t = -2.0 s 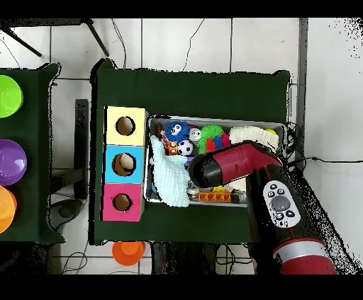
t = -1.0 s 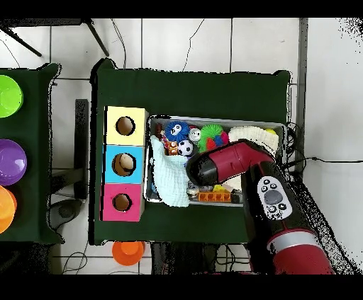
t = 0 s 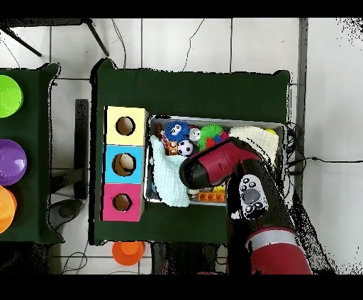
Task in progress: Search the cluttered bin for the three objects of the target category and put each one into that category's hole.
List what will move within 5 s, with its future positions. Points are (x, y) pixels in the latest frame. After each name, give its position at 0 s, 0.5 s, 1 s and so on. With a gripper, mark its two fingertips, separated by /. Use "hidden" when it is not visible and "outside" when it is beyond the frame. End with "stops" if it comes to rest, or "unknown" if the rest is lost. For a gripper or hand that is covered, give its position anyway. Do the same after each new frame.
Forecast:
small blue and silver toy: hidden hidden hidden hidden (229, 145) (229, 145) (229, 145) (229, 145) (228, 149) (226, 152) (226, 152)
gripper: (217, 162)/(225, 156) (223, 161)/(231, 155) (227, 166)/(235, 160) (234, 163)/(234, 163) (234, 160)/(234, 160) (235, 159)/(235, 159) (235, 159)/(235, 159) (234, 160)/(234, 160) (228, 166)/(228, 166) (220, 165)/(220, 165) (212, 161)/(212, 161)

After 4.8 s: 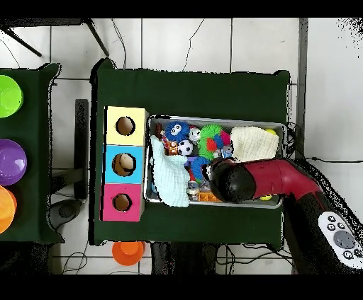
gripper: (216, 164)/(216, 164) (208, 160)/(208, 160) (207, 160)/(207, 160) (211, 159)/(211, 159) (218, 155)/(218, 155) (220, 153)/(220, 153) (217, 155)/(225, 148) (216, 154)/(225, 147) (217, 155)/(225, 148) (219, 158)/(227, 151) (222, 157)/(230, 150)

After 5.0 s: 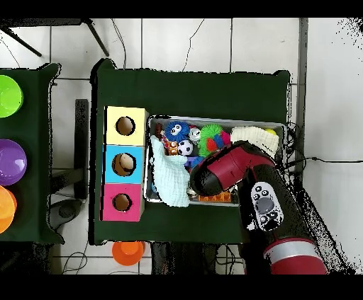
gripper: (223, 157)/(230, 150) (224, 152)/(231, 145) (228, 149)/(228, 149) (228, 149)/(228, 149) (231, 151)/(231, 151) (243, 162)/(243, 162) (238, 163)/(238, 163) (223, 167)/(223, 167) (219, 171)/(219, 171) stops

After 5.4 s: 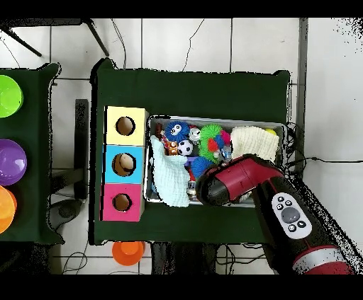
gripper: (214, 171)/(222, 165) (211, 171)/(219, 164) (213, 170)/(220, 163) (217, 168)/(224, 161) (221, 168)/(228, 160) (221, 163)/(228, 155) (221, 164)/(228, 156) (225, 169)/(231, 161) (223, 172)/(230, 164) (222, 171)/(229, 164) (221, 168)/(227, 161)

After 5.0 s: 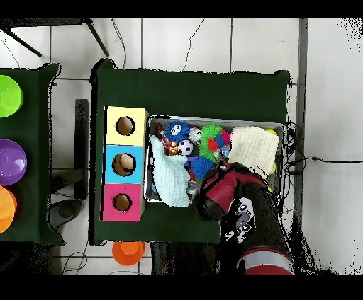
small blue and silver toy: (225, 153) (225, 153) (225, 152) (225, 152) (225, 151) (227, 150) (228, 149) stops
gripper: (220, 168)/(226, 161) (222, 165)/(228, 157) (223, 164)/(229, 156) (222, 164)/(228, 156) (227, 161)/(228, 160) (228, 159)/(228, 159) (229, 157)/(230, 155) (226, 156)/(233, 149) (226, 155)/(233, 148) (223, 155)/(230, 147) (220, 152)/(226, 145)

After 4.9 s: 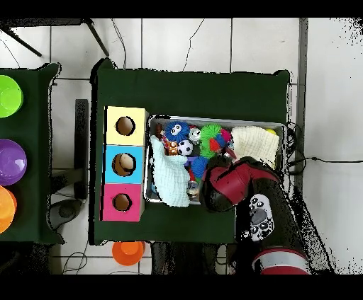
cream cloth: (254, 157) (255, 157) (255, 157) (255, 157) (255, 157) (255, 157) (255, 157) (255, 157) (255, 157) (258, 158) (267, 160)
gripper: (219, 152)/(226, 144) (222, 148)/(222, 148) (224, 152)/(224, 152) (224, 152)/(224, 152) (220, 155)/(227, 148) (221, 156)/(228, 149) (224, 157)/(230, 149) (228, 154)/(229, 153) (229, 154)/(230, 153) (238, 155)/(239, 154) (250, 165)/(252, 164)

